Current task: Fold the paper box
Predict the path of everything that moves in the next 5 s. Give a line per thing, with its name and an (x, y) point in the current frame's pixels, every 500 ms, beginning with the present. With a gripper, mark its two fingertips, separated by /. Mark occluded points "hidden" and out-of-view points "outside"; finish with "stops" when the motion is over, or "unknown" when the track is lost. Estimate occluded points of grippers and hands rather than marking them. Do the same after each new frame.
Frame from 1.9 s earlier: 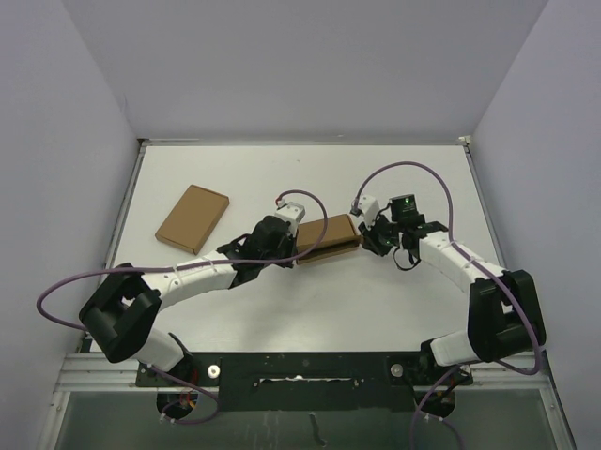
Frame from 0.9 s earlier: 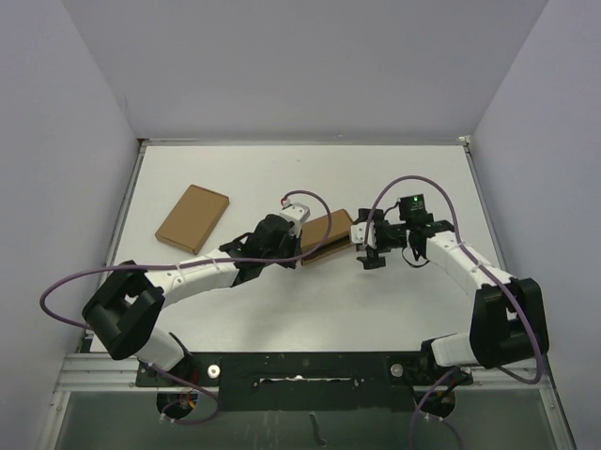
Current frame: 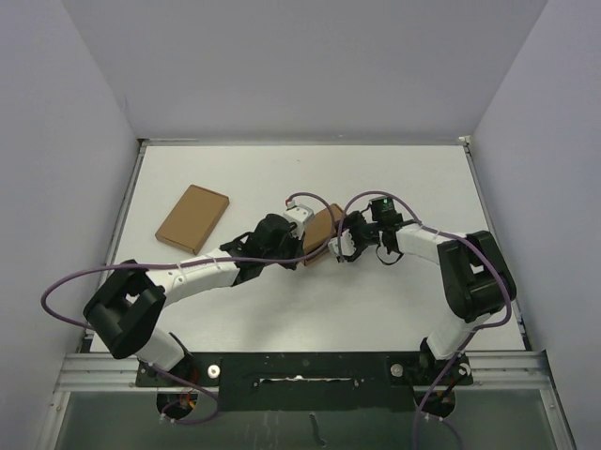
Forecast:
brown paper box with flaps: (322, 234) (321, 233) (319, 232) (318, 223) (318, 210) (314, 205) (320, 224) (326, 235) (329, 239) (326, 243) (313, 248)
robot's left gripper: (301, 254)/(303, 255) (299, 253)/(305, 256) (266, 251)/(279, 255) (252, 251)/(265, 252) (251, 253)/(268, 254) (252, 248)/(268, 250) (257, 248)/(273, 249) (290, 229)/(307, 230) (312, 226)/(323, 227) (294, 236)/(310, 238) (268, 246)/(285, 246)
robot's right gripper: (342, 240)/(336, 224) (340, 235)/(337, 227) (343, 237)/(341, 231) (345, 231)/(345, 229) (342, 217)/(342, 215) (332, 216)/(333, 215) (335, 230)/(335, 231) (342, 240)/(343, 241) (349, 245)/(359, 244) (349, 240)/(350, 239) (329, 269)/(329, 267)

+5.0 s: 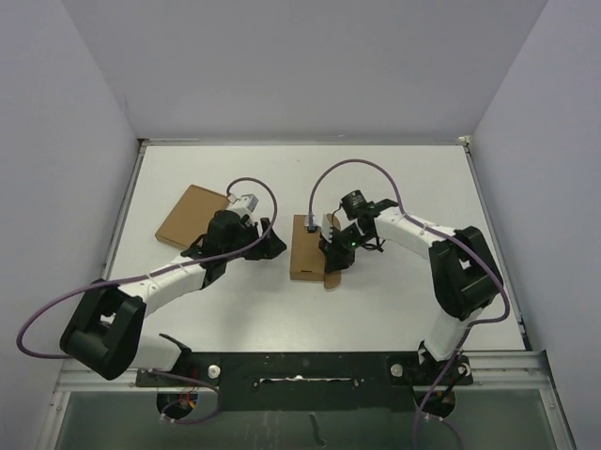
robot's left gripper: (268, 245)/(285, 246) (270, 245)/(288, 247) (278, 244)/(296, 245) (279, 248)/(296, 248) (280, 250)/(296, 250) (282, 251)/(295, 251) (283, 251)/(295, 251) (283, 251)/(295, 251) (284, 249)/(296, 249) (287, 249)/(299, 249) (289, 249)/(301, 250)
robot's right gripper: (327, 271)/(327, 268) (348, 302)/(340, 277) (335, 288)/(330, 278) (333, 280)/(332, 278) (332, 283)/(331, 279) (330, 285)/(329, 282) (331, 280)/(330, 278) (331, 279)/(331, 278) (326, 282)/(326, 280) (319, 286)/(319, 284) (319, 285)/(320, 278)

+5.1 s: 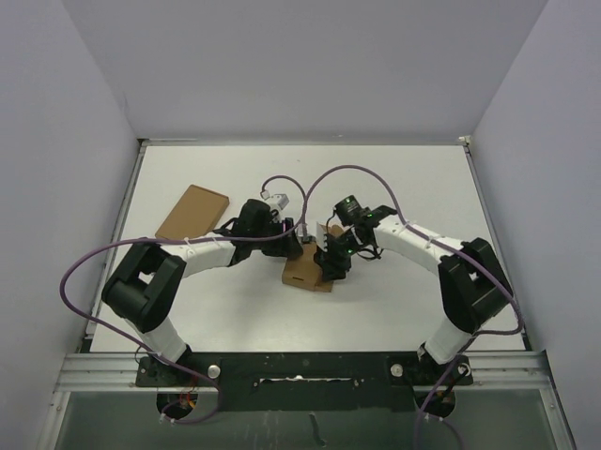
robot's right gripper: (322, 281)/(322, 271) (355, 246)/(362, 232) (353, 237)/(359, 231) (350, 234)/(355, 231) (351, 238)/(354, 237) (352, 239)/(353, 238) (352, 241)/(353, 240) (351, 244)/(352, 243) (351, 248)/(351, 247) stops

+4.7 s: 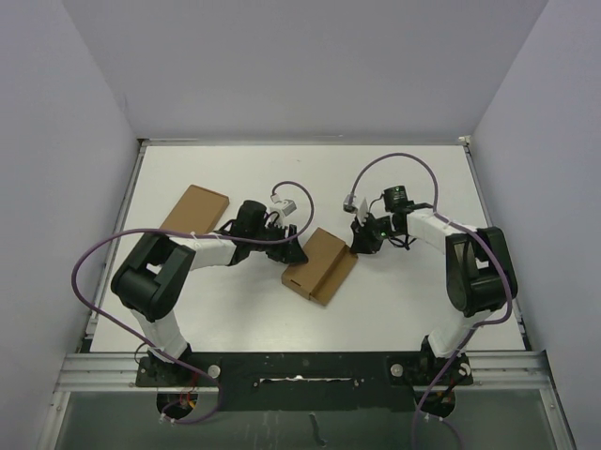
robot's right gripper: (350, 251)/(351, 250) (350, 254)/(350, 253) (347, 256)/(348, 255) (346, 257)/(347, 255) (347, 260)/(348, 259) (350, 262)/(350, 261) (351, 265)/(351, 264) (348, 266)/(349, 265) (348, 266)/(348, 264) (346, 264)/(347, 263) (344, 259)/(344, 258)

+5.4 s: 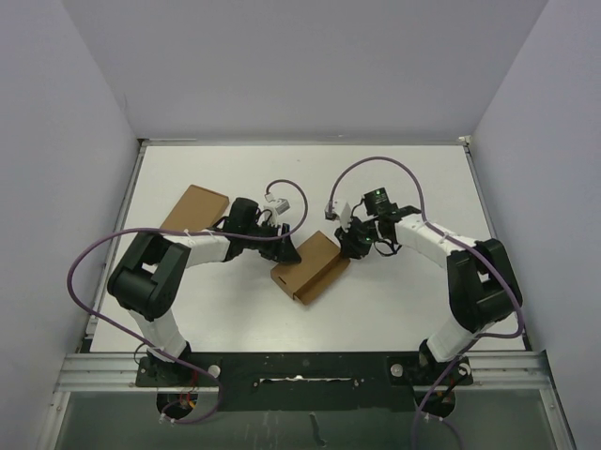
robot's left gripper: (292, 256)/(300, 259) (290, 256)/(300, 258) (290, 256)/(300, 258) (291, 256)/(300, 258) (291, 255)/(300, 258) (294, 257)/(303, 258) (293, 256)/(303, 257) (298, 257)/(307, 258) (301, 257)/(311, 257) stops
robot's right gripper: (341, 256)/(342, 252) (345, 249)/(347, 240) (355, 280)/(354, 278) (347, 282)/(346, 280) (339, 266)/(338, 265) (342, 275)/(341, 272) (326, 306)/(325, 305) (314, 299)/(313, 298) (325, 294)/(322, 290) (372, 258)/(372, 252) (363, 263)/(363, 260)

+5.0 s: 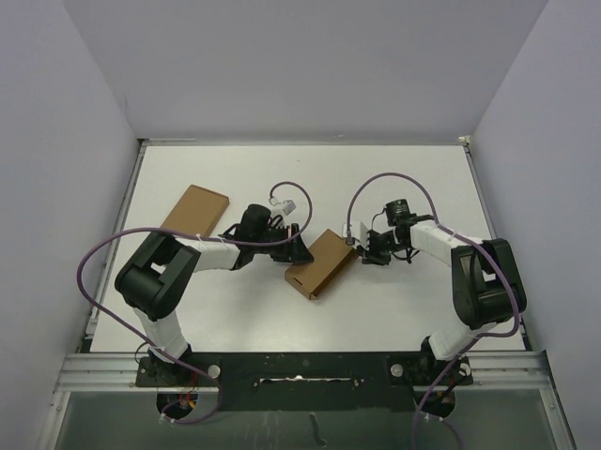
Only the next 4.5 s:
brown paper box with flaps: (321, 264) (322, 266) (324, 268) (325, 264) (323, 262) (323, 263) (325, 264) (329, 263) (335, 258) (335, 258)
robot's left gripper: (303, 257)/(313, 258) (305, 259)/(315, 261) (310, 263)/(319, 265) (306, 261)/(317, 260) (300, 265)/(312, 263) (306, 266)/(316, 264) (299, 254)/(314, 252) (312, 257)/(324, 256) (303, 255)/(317, 255) (277, 246)/(299, 249)
robot's right gripper: (362, 262)/(363, 260) (358, 259)/(358, 257) (350, 252)/(350, 251) (357, 266)/(356, 263) (343, 300)/(342, 298) (338, 299)/(338, 298) (364, 256)/(365, 253) (348, 251)/(348, 249) (368, 233)/(375, 219) (353, 243)/(364, 238)

